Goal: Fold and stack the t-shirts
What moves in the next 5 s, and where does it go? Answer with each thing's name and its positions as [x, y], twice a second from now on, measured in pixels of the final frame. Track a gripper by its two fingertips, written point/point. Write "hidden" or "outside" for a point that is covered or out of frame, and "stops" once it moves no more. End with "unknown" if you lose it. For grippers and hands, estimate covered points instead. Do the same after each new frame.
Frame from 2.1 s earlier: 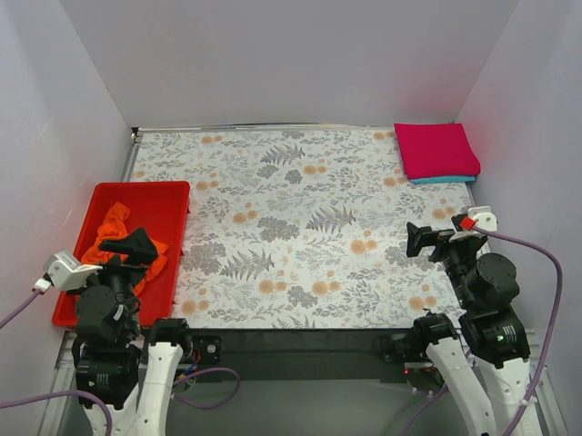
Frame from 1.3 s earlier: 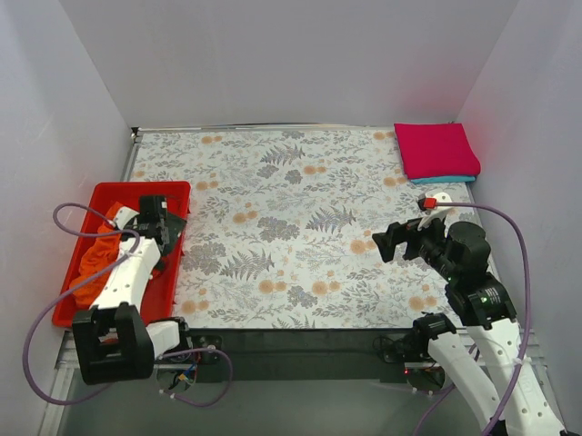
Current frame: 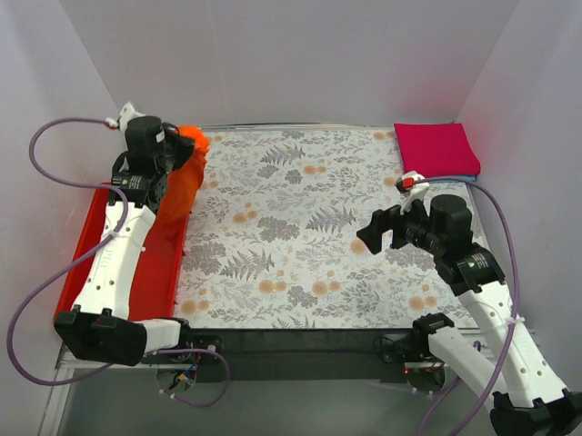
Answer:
orange t-shirt: [177, 186] [359, 146] [326, 243] [324, 243] [323, 243] [321, 242] [321, 242] [321, 242] [323, 188] [324, 153] [319, 190]
robot's left gripper: [190, 143]/[193, 140] [316, 111]/[319, 109] [250, 241]/[274, 232] [244, 252]/[269, 243] [245, 253]/[271, 247] [247, 237]/[274, 234] [270, 208]/[295, 208] [288, 211]/[292, 212] [222, 133]/[226, 132] [197, 89]/[201, 88] [146, 99]/[151, 100]
robot's right gripper: [358, 231]/[386, 217] [365, 215]/[396, 203] [361, 231]/[391, 224] [371, 268]/[390, 270] [370, 272]/[382, 274] [380, 250]/[381, 250] [382, 247]/[383, 247] [382, 248]/[383, 249] [416, 194]/[417, 194] [461, 120]/[463, 121] [490, 127]/[492, 127]

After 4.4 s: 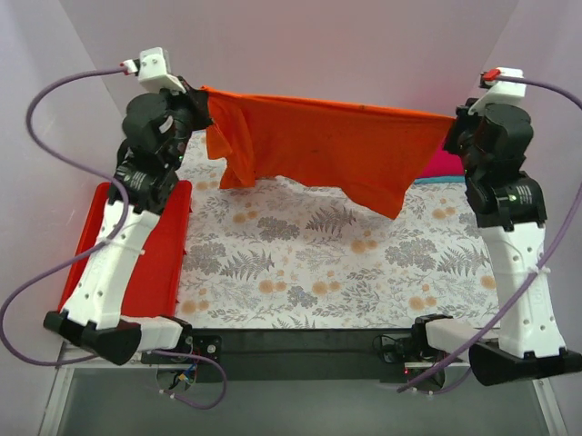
orange t-shirt: [325, 145] [320, 183] [315, 220] [310, 257] [308, 241] [308, 241] [307, 243] stops
robot's left gripper: [200, 90]/[204, 90] [142, 99]/[147, 101] [237, 165]/[241, 166] [251, 169]/[255, 171] [238, 141]/[263, 144] [226, 206]/[246, 200] [223, 254]/[233, 249] [210, 253]/[228, 237] [237, 200]/[254, 182] [244, 186]/[258, 169] [245, 159]/[256, 143]
robot's right gripper: [457, 122]/[459, 122] [491, 127]/[493, 127] [422, 170]/[424, 170] [409, 191]/[410, 190] [400, 171]/[424, 166] [387, 229]/[402, 231] [392, 259]/[402, 264] [397, 254]/[410, 262] [375, 239]/[394, 245] stops

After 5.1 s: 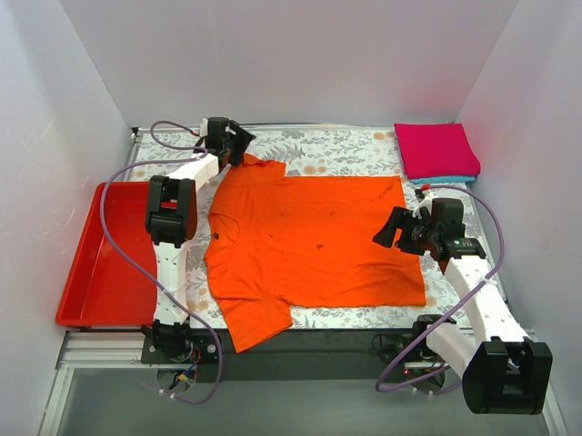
orange t-shirt: [304, 243] [303, 241] [301, 239] [301, 239] [301, 239] [302, 236] [304, 219] stops
robot's left gripper: [245, 154]/[254, 137] [242, 149]/[249, 128] [227, 150]/[237, 129] [223, 187]/[245, 171] [227, 211]/[250, 201] [228, 216]/[249, 207] [226, 201]/[249, 188] [214, 224]/[238, 210] [215, 268]/[232, 256] [212, 267]/[225, 258] [214, 268]/[226, 260]
robot's right gripper: [375, 238]/[394, 243] [377, 242]/[397, 247] [378, 245]/[398, 250] [386, 252]/[404, 257] [391, 223]/[403, 226] [381, 218]/[394, 219] [377, 196]/[391, 196] [383, 217]/[406, 221] [389, 253]/[406, 257] [393, 255]/[407, 259] [399, 258]/[412, 263]

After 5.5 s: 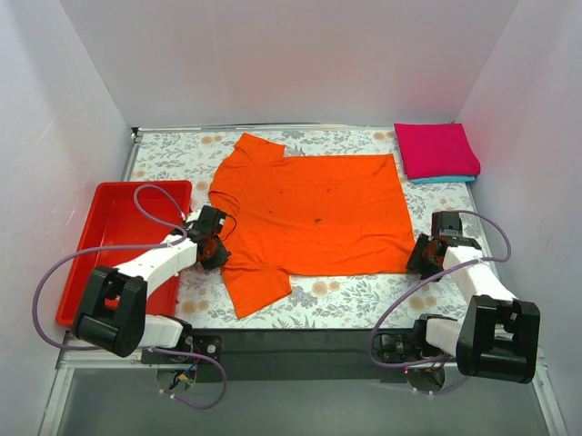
orange t-shirt: [304, 218] [304, 218] [304, 220] [304, 223] [305, 214] [305, 208] [305, 205] stops
robot's left gripper: [220, 264]/[224, 262] [220, 267]/[223, 265] [218, 269]/[221, 268] [215, 268]/[218, 267] [213, 249]/[217, 247] [214, 238]/[217, 236] [215, 232]/[218, 230] [215, 227]/[218, 225] [214, 223]/[217, 221] [212, 223]/[218, 219] [204, 217]/[227, 201]
robot's right gripper: [409, 271]/[421, 276] [407, 268]/[419, 274] [413, 270]/[414, 270] [418, 272]/[420, 273] [419, 247]/[420, 248] [417, 234]/[418, 234] [414, 223]/[416, 223] [411, 221]/[412, 221] [408, 220]/[409, 220] [402, 215]/[408, 218] [396, 196]/[415, 203]

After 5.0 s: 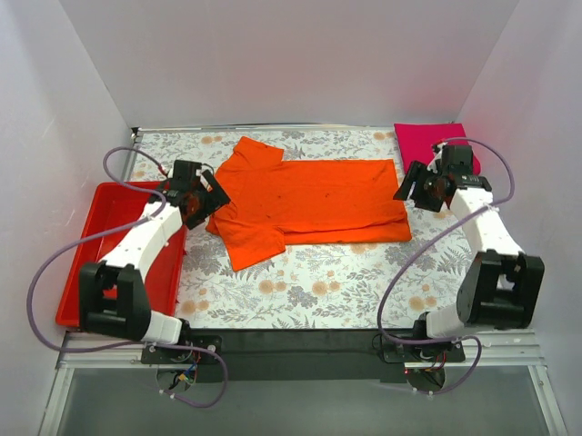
robot's left gripper: [205, 220]/[228, 203] [225, 262]/[242, 251] [235, 265]/[242, 261] [247, 222]/[250, 220] [250, 194]/[253, 193] [260, 175]/[263, 174] [259, 179]/[267, 175] [216, 198]/[234, 184] [203, 228]/[221, 213] [205, 237]/[222, 221] [205, 236]/[222, 222]
robot's right gripper: [396, 197]/[414, 204] [378, 231]/[397, 236] [377, 239]/[395, 244] [377, 239]/[395, 243] [376, 238]/[394, 242] [376, 238]/[394, 242] [380, 239]/[398, 243] [392, 237]/[409, 246] [395, 234]/[408, 246] [400, 231]/[409, 242] [406, 235]/[408, 238]

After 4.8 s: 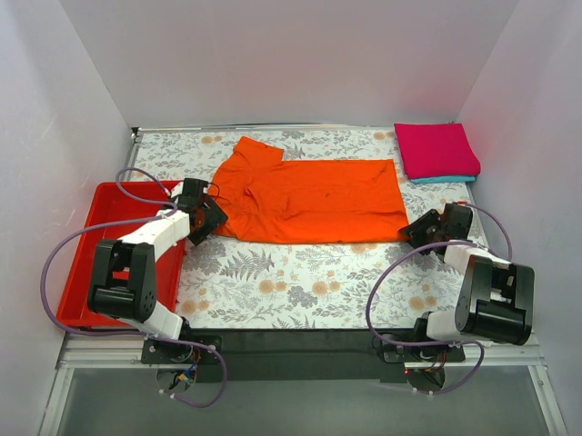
orange t-shirt: [305, 198] [305, 198] [307, 200] [310, 209] [311, 213] stops
robot's left gripper: [205, 237]/[222, 222] [207, 237]/[222, 223] [214, 235]/[217, 233] [209, 248]/[212, 245] [200, 248]/[215, 233] [228, 223]/[237, 217] [222, 229]/[228, 225] [211, 229]/[224, 219] [205, 244]/[214, 239] [209, 250]/[212, 248] [201, 256]/[204, 254]
robot's right gripper: [402, 230]/[409, 239] [409, 238]/[409, 239] [413, 238]/[414, 239] [419, 248]/[420, 249] [421, 242]/[430, 250] [406, 213]/[414, 219] [401, 219]/[406, 223] [402, 208]/[409, 213] [390, 226]/[396, 231] [391, 231]/[397, 236] [392, 234]/[398, 238]

